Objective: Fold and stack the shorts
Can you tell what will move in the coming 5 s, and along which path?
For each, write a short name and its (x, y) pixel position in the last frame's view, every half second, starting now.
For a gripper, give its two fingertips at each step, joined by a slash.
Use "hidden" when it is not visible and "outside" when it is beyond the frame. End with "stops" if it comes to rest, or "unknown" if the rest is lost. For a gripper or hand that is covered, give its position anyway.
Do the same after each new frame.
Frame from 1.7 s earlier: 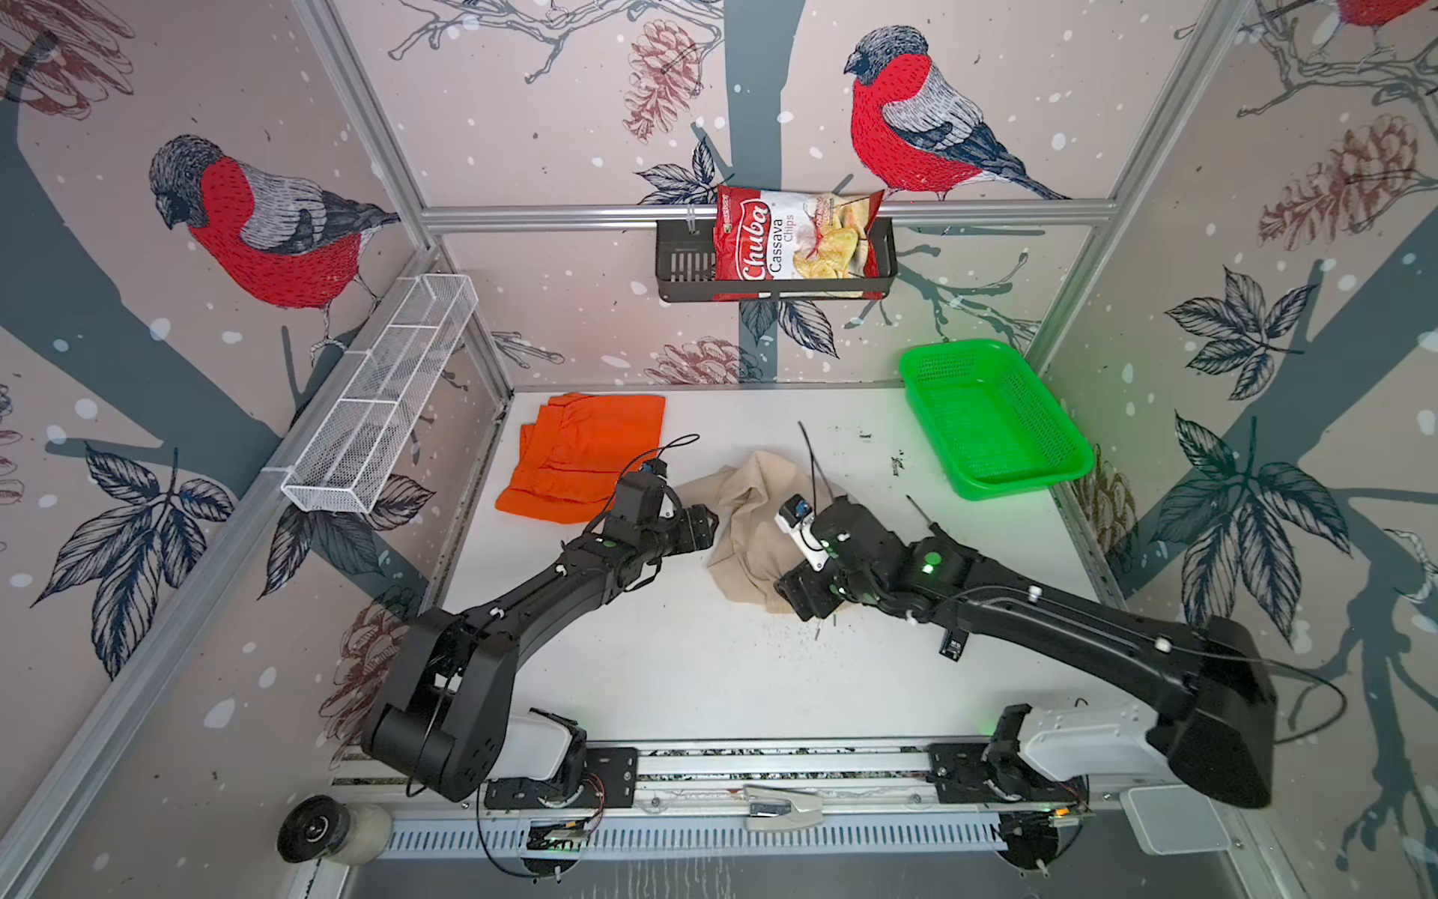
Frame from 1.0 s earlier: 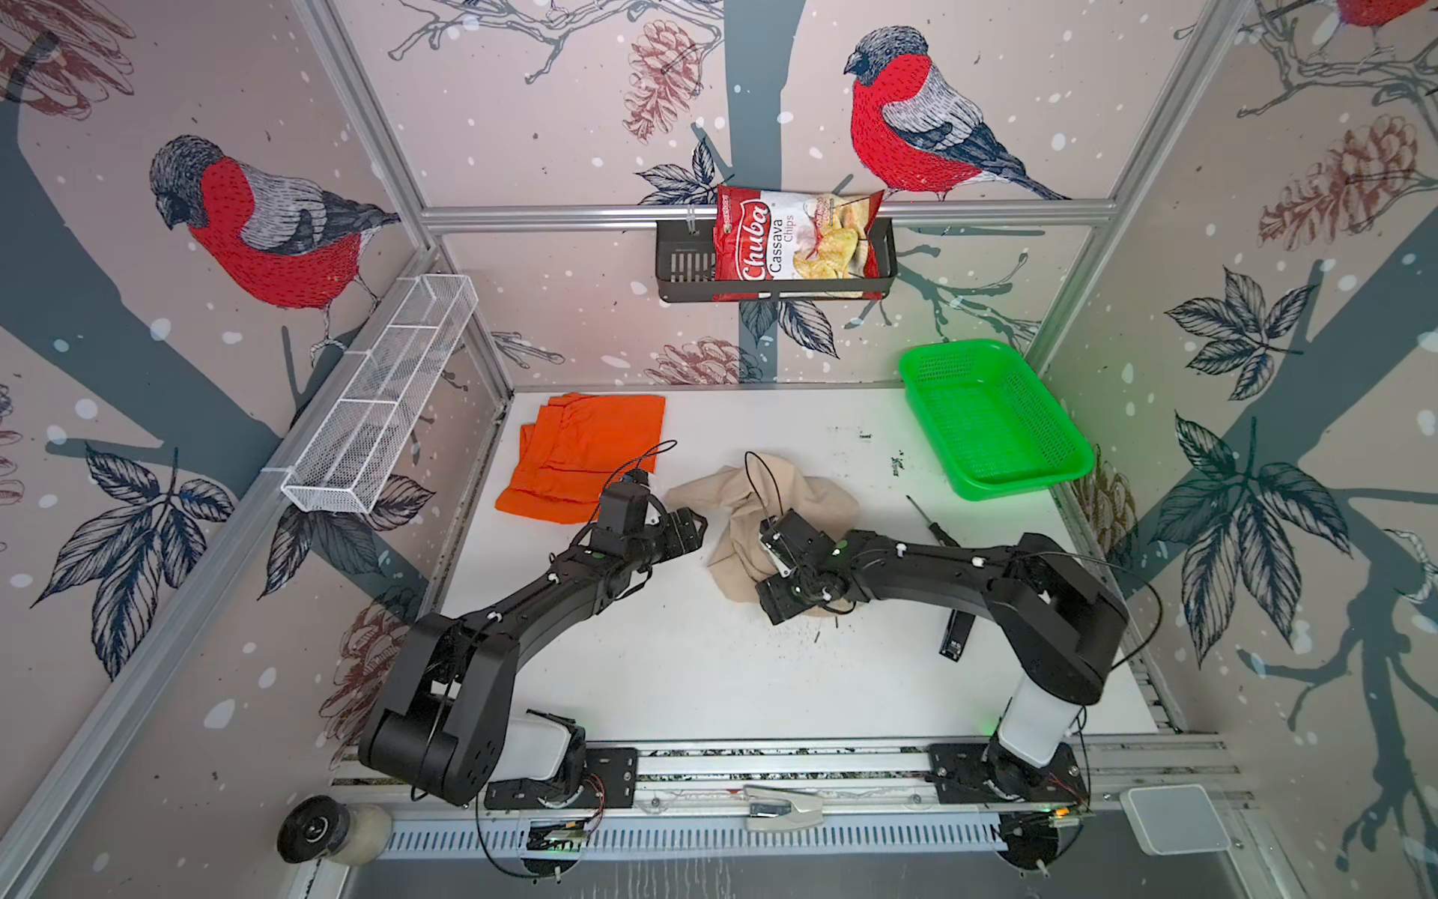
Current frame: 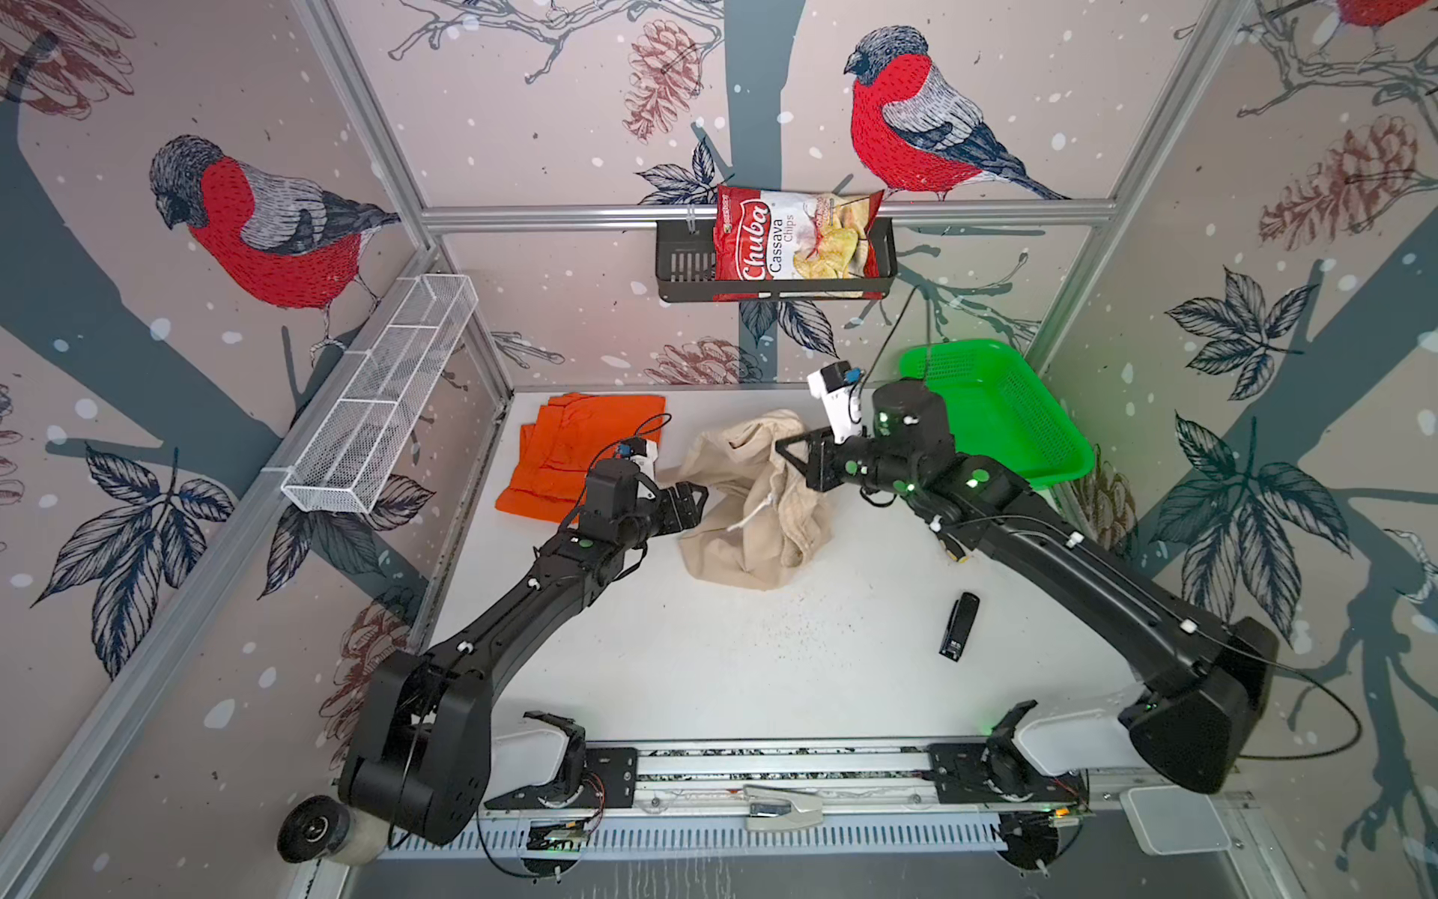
beige shorts: (753, 501) (775, 485) (798, 469) (816, 456) (814, 451) (807, 452) (748, 418) (707, 403) (738, 460) (768, 517) (768, 517)
robot's left gripper: (669, 499)/(706, 491) (707, 475)/(738, 499) (765, 486)/(792, 524) (776, 473)/(796, 498) (759, 451)/(761, 452) (664, 368)/(667, 369) (624, 303)/(627, 304) (691, 405)/(693, 407) (801, 571)/(802, 573) (799, 538)/(822, 570) (767, 559)/(793, 574)
robot's right gripper: (777, 444)/(782, 443) (820, 340)/(823, 340) (813, 345)/(816, 346) (809, 352)/(812, 352) (888, 336)/(891, 338) (944, 358)/(946, 358) (827, 318)/(828, 319) (827, 352)/(829, 354) (873, 485)/(880, 493) (906, 478)/(930, 495) (856, 551)/(881, 565)

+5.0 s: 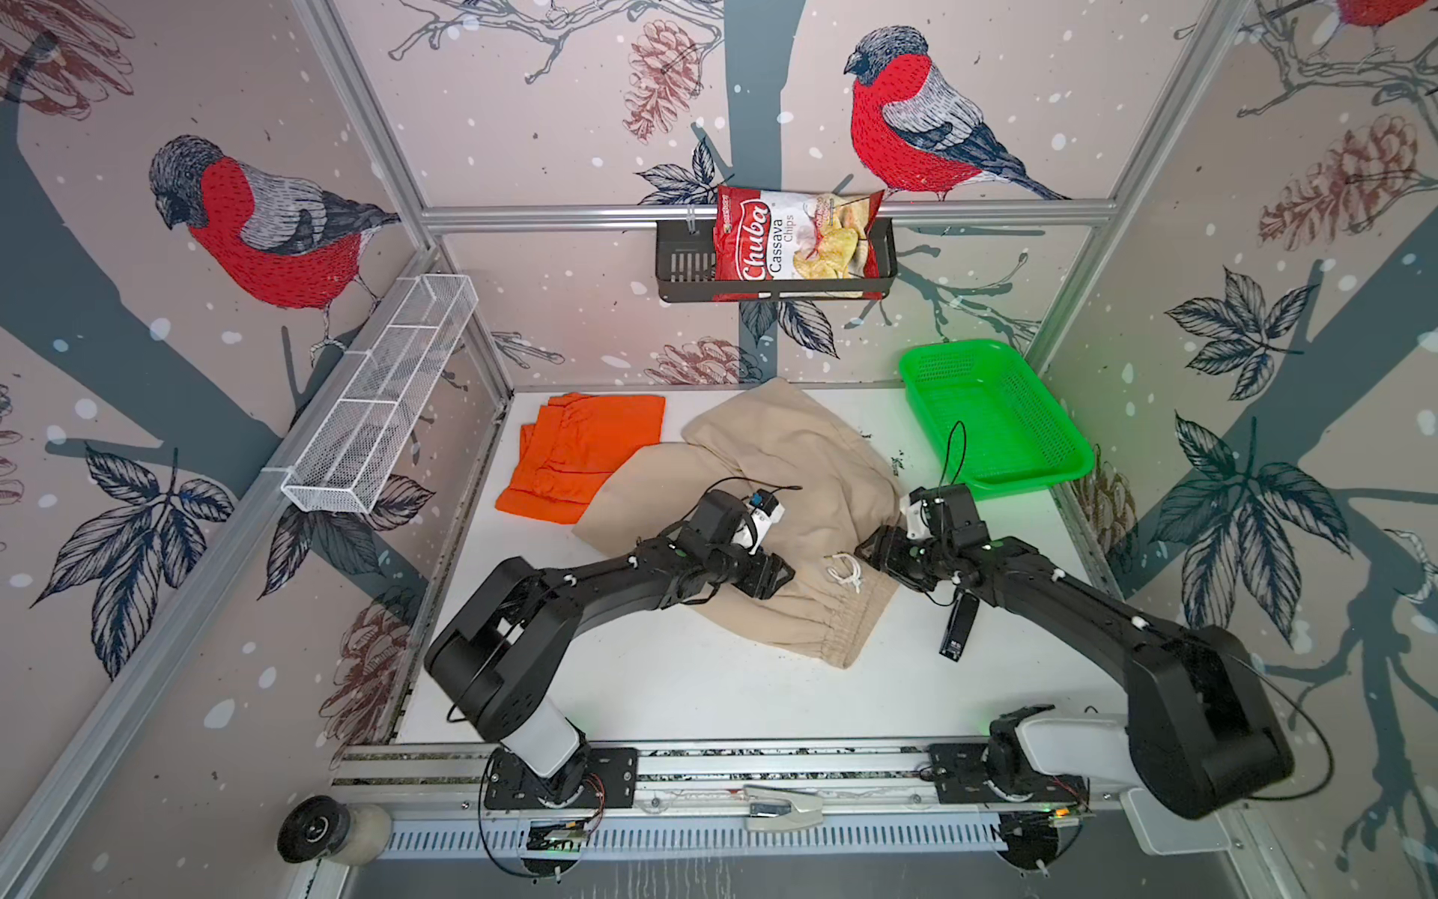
robot's left gripper: (767, 559)/(793, 574) (778, 599)/(803, 615) (789, 578)/(817, 594) (795, 574)/(822, 590) (792, 575)/(819, 591) (762, 558)/(793, 566) (637, 570)/(665, 544) (589, 599)/(605, 573) (591, 607)/(604, 587) (598, 587)/(598, 587) (590, 584)/(591, 584)
robot's right gripper: (856, 551)/(881, 565) (846, 541)/(870, 553) (875, 493)/(898, 505) (879, 588)/(895, 613) (856, 598)/(868, 620) (876, 593)/(877, 595) stops

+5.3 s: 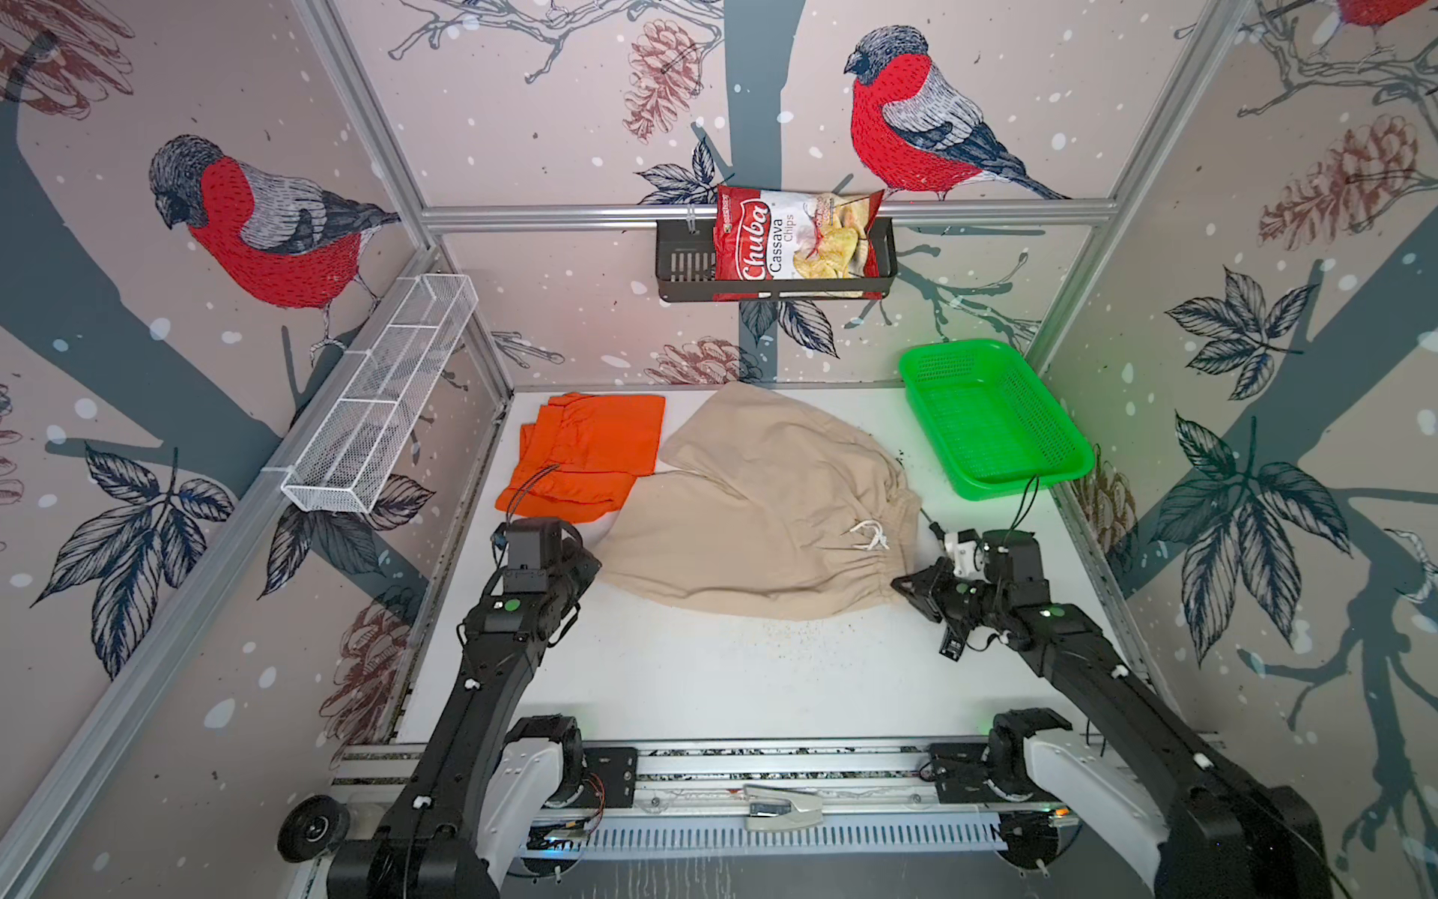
beige shorts: (764, 510) (756, 467) (768, 443) (770, 416) (753, 429) (743, 478) (750, 511) (751, 501) (748, 486) (750, 473) (752, 467)
robot's left gripper: (581, 563)/(581, 563) (548, 444)/(548, 443) (463, 348)/(464, 348) (494, 309)/(495, 309) (480, 223)/(480, 223) (549, 499)/(550, 498) (548, 532)/(548, 532) (553, 470)/(553, 470) (605, 369)/(606, 369) (630, 333)/(631, 333) (650, 316)/(651, 316)
robot's right gripper: (893, 583)/(894, 585) (914, 446)/(915, 448) (972, 340)/(972, 340) (921, 293)/(922, 294) (881, 217)/(882, 218) (866, 500)/(867, 502) (867, 612)/(869, 613) (873, 621)/(874, 623) (875, 582)/(876, 584) (880, 554)/(881, 556) (884, 543)/(884, 546)

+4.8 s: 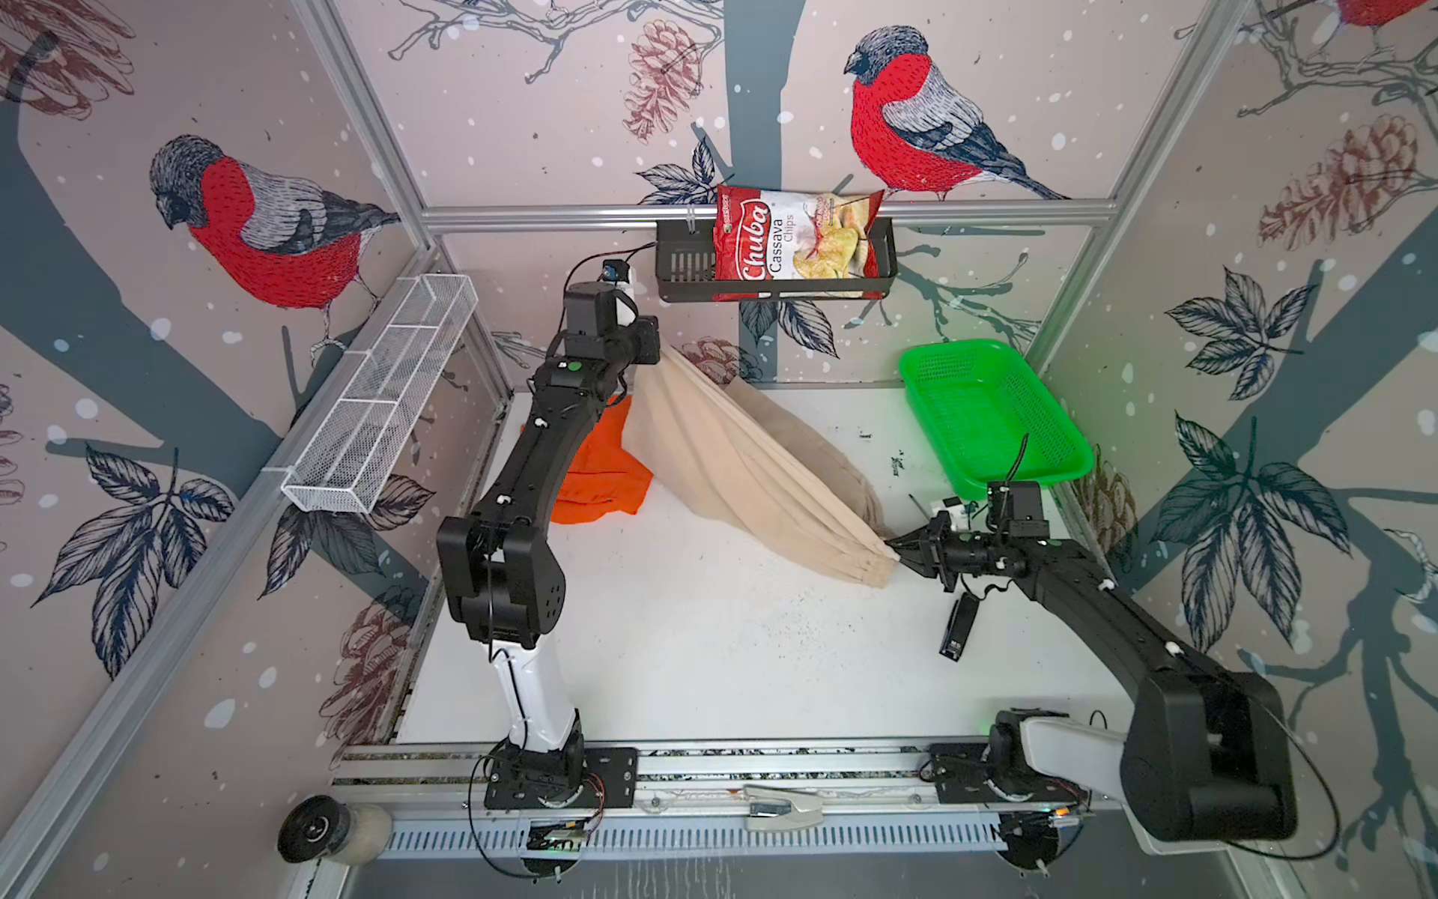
beige shorts: (750, 467) (754, 466) (757, 465) (759, 461) (768, 471) (768, 472) (768, 472) (786, 511) (795, 530) (789, 536) (779, 545)
robot's left gripper: (644, 322)/(645, 322) (662, 312)/(663, 312) (675, 320)/(675, 320) (696, 311)/(697, 311) (681, 307)/(710, 310) (667, 338)/(699, 341) (618, 404)/(650, 400) (619, 463)/(647, 454) (646, 536)/(669, 518) (667, 529)/(687, 512) (682, 521)/(683, 520)
robot's right gripper: (883, 547)/(884, 549) (884, 540)/(885, 542) (882, 537)/(883, 540) (885, 531)/(886, 535) (903, 492)/(913, 520) (863, 487)/(883, 508) (775, 502)/(798, 514) (809, 582)/(833, 591) (843, 541)/(865, 554) (841, 547)/(862, 561) (848, 560)/(869, 576)

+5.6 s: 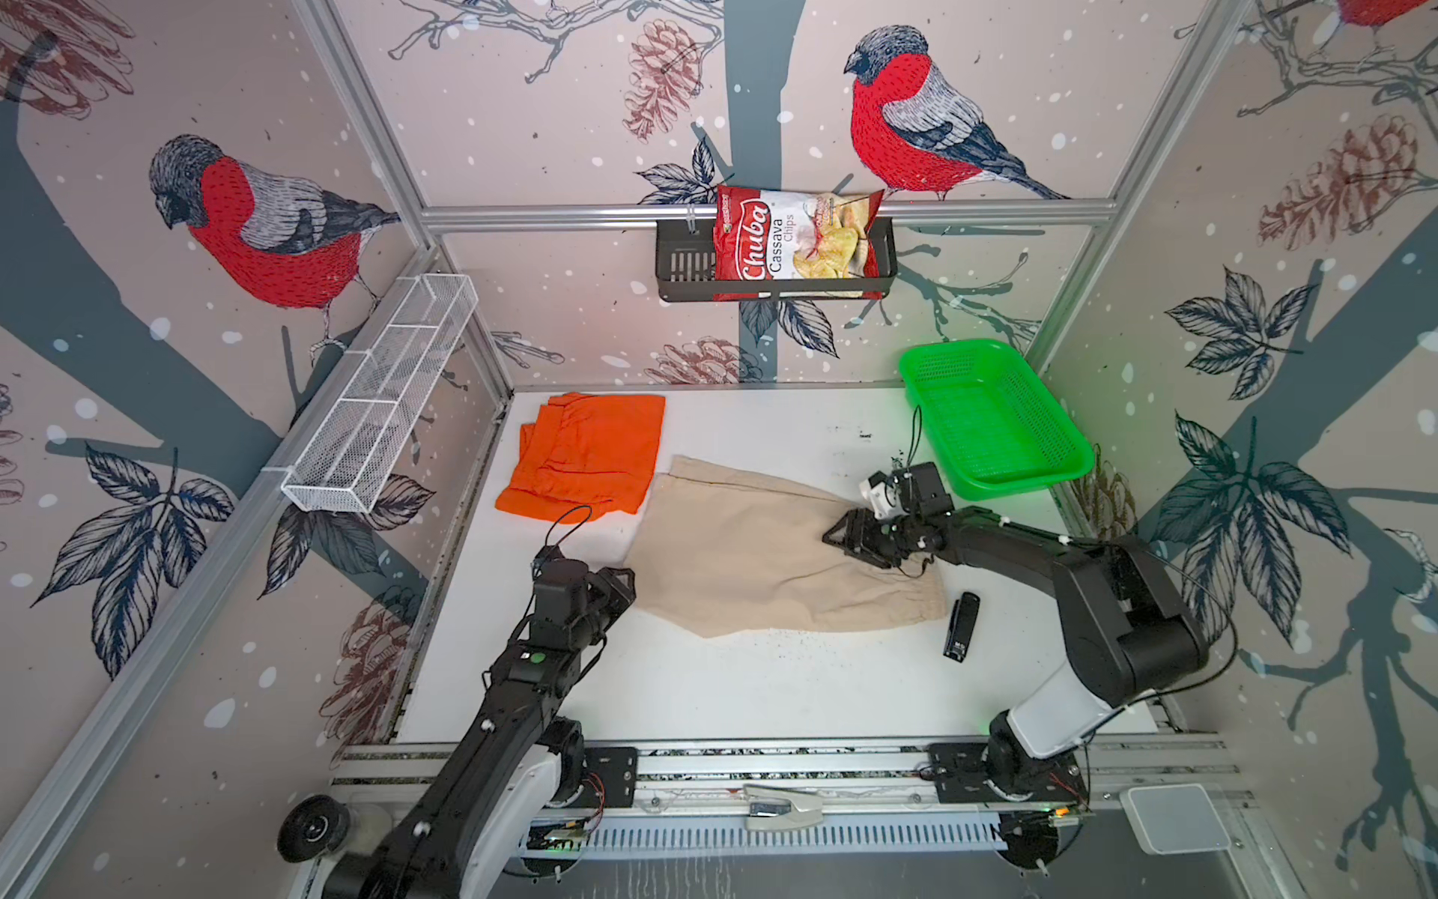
robot's left gripper: (618, 588)/(631, 572) (602, 533)/(634, 517) (652, 456)/(679, 450) (671, 462)/(693, 458) (686, 461)/(695, 460) (689, 448)/(691, 448) (689, 446)/(690, 446) (687, 449)/(688, 449) (674, 444)/(674, 444) (665, 456)/(667, 456) (647, 463)/(669, 460)
robot's right gripper: (824, 538)/(844, 550) (892, 507)/(912, 525) (921, 543)/(944, 563) (921, 551)/(945, 570) (924, 548)/(949, 567) (916, 547)/(940, 566) (911, 544)/(933, 562) (915, 549)/(926, 559) (923, 543)/(927, 546) (918, 541)/(925, 547) (900, 522)/(921, 533)

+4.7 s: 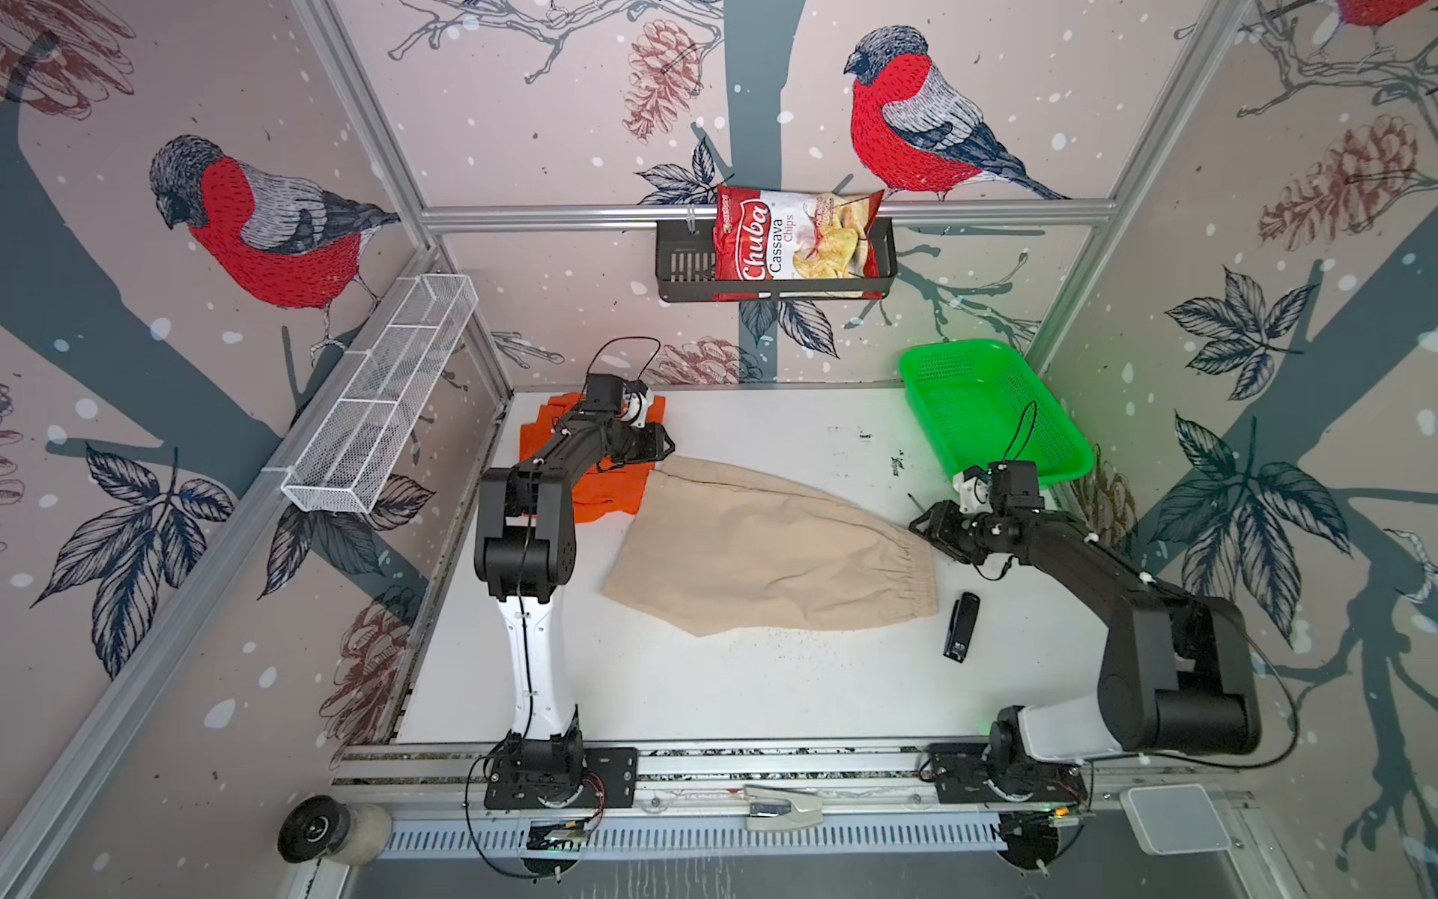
beige shorts: (757, 553) (756, 553) (755, 553) (754, 549) (754, 540) (756, 534) (757, 533) (757, 533) (767, 534) (782, 537) (782, 537)
robot's left gripper: (657, 449)/(674, 447) (647, 472)/(669, 470) (656, 473)/(666, 472) (662, 451)/(662, 451) (671, 430)/(672, 430) (658, 439)/(678, 437) (646, 446)/(668, 443) (643, 543)/(656, 539) (643, 558)/(645, 557) stops
robot's right gripper: (910, 526)/(927, 538) (900, 525)/(921, 537) (901, 532)/(922, 544) (896, 550)/(916, 563) (895, 549)/(915, 560) (899, 540)/(923, 552) (820, 480)/(846, 485) (756, 476)/(781, 476) (785, 510)/(810, 512) (780, 474)/(807, 475) (735, 486)/(759, 484)

